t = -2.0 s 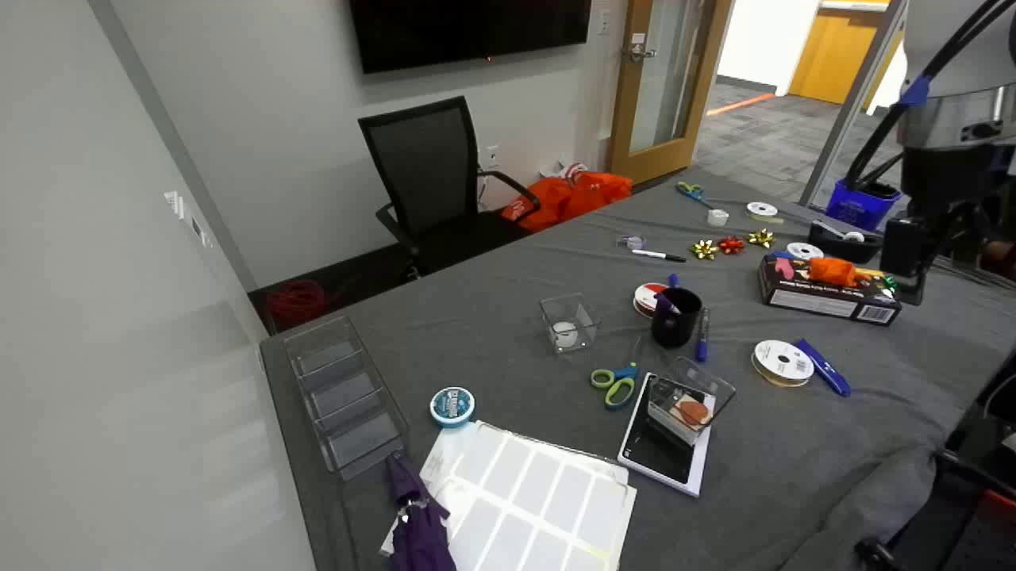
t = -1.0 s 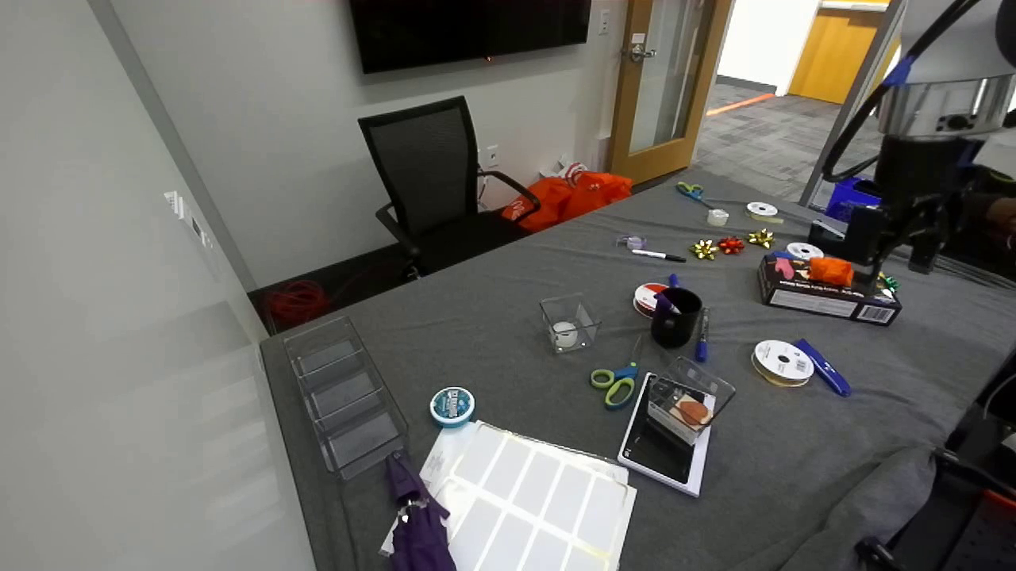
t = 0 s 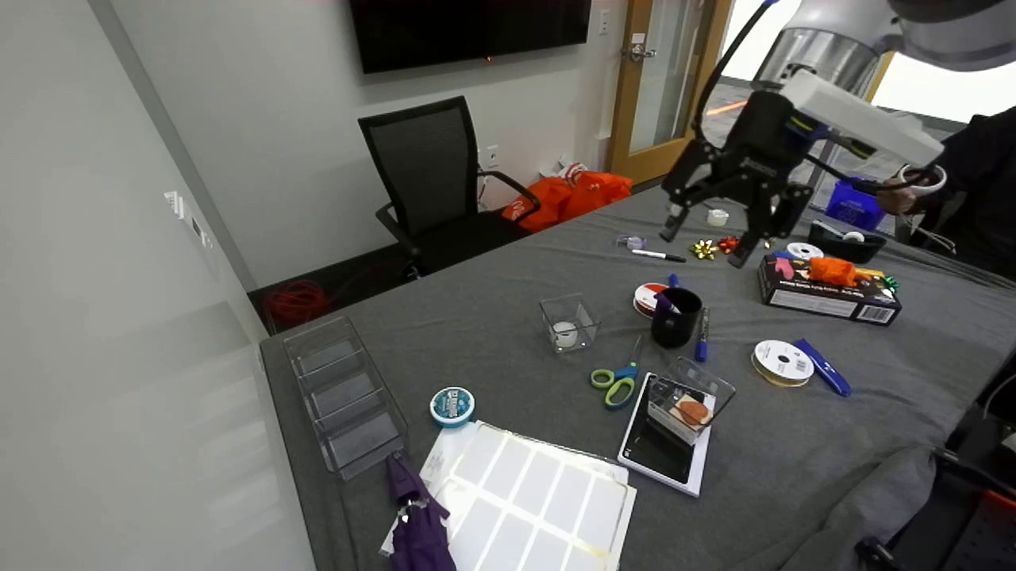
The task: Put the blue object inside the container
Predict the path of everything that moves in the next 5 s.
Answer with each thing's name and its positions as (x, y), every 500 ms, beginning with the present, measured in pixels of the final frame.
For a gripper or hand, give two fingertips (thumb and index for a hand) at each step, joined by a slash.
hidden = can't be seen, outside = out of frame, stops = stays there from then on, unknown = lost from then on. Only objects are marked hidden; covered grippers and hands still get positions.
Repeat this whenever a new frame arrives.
human hand: (913, 173)/(906, 184) (939, 162)/(944, 175) (1008, 168)/(1006, 180) (973, 187)/(982, 201) (963, 195)/(975, 208) (972, 191)/(983, 202) (978, 188)/(987, 197) (951, 194)/(961, 203) outside outside outside
gripper: (730, 259)/(668, 236) (620, 222)/(562, 192) (605, 219)/(549, 188) (575, 271)/(521, 243) (552, 336)/(501, 314) (539, 374)/(492, 353) (523, 363)/(479, 341) (523, 364)/(479, 343) (526, 381)/(479, 366) (507, 377)/(459, 363) (503, 389)/(457, 374)

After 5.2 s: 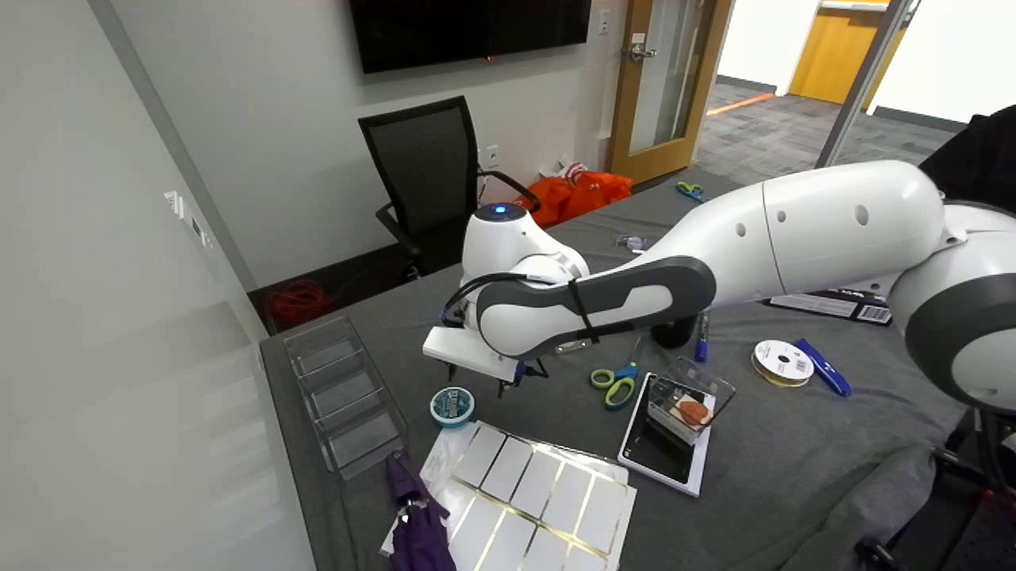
round blue mint tin: (452, 406) (452, 406) (451, 406) (442, 403) (433, 396) (432, 391) (439, 379) (459, 356) (532, 341) (591, 348) (596, 353)
human hand: outside (925, 200)/(927, 214) (920, 203)/(924, 220) (920, 199)/(925, 218) (928, 192)/(932, 211) (956, 167)/(962, 185) (999, 143)/(1011, 157) outside outside outside (967, 127)/(971, 143)
gripper: (499, 392)/(454, 377) (487, 404)/(443, 388) (474, 414)/(429, 396) (464, 410)/(437, 400) (450, 396)/(436, 390) (445, 389)/(434, 384) (444, 374)/(433, 369) (471, 343)/(459, 340) (542, 329)/(530, 329) (603, 333)/(593, 336) (601, 334)/(590, 337)

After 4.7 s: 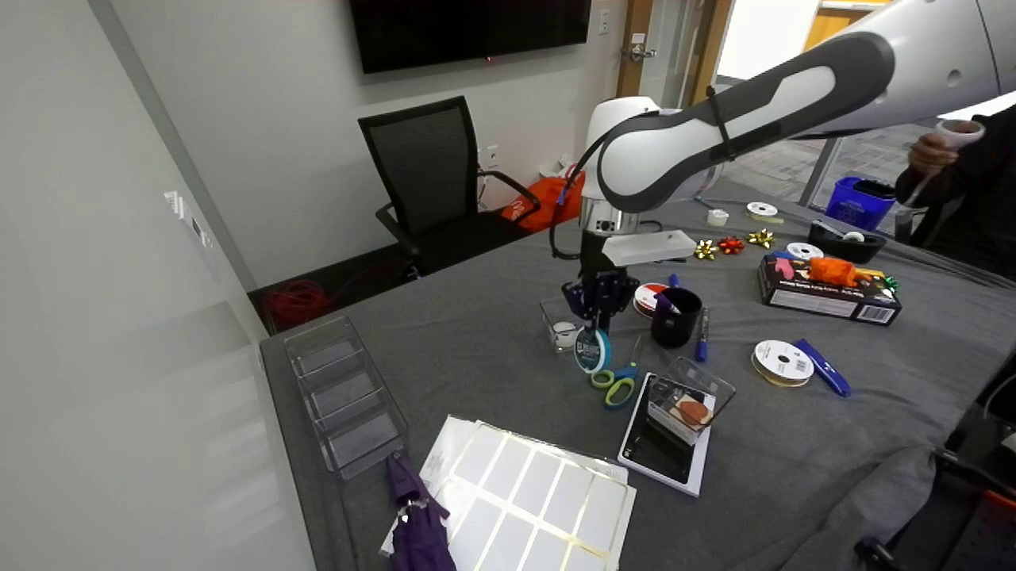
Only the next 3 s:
round blue mint tin: (592, 351) (600, 355) (652, 355) (681, 351) (687, 362) (691, 374) (694, 382)
human hand: (949, 132)/(954, 147) (982, 123)/(985, 139) (1011, 109)/(1013, 127) (1011, 109)/(1013, 127) (1011, 116)/(1013, 133) (1011, 123)/(1013, 140) (1011, 128)/(1013, 144)
gripper: (601, 334)/(591, 337) (605, 337)/(595, 340) (658, 339)/(651, 344) (686, 331)/(683, 336) (716, 350)/(713, 355) (710, 354)/(707, 359) (710, 349)/(697, 362)

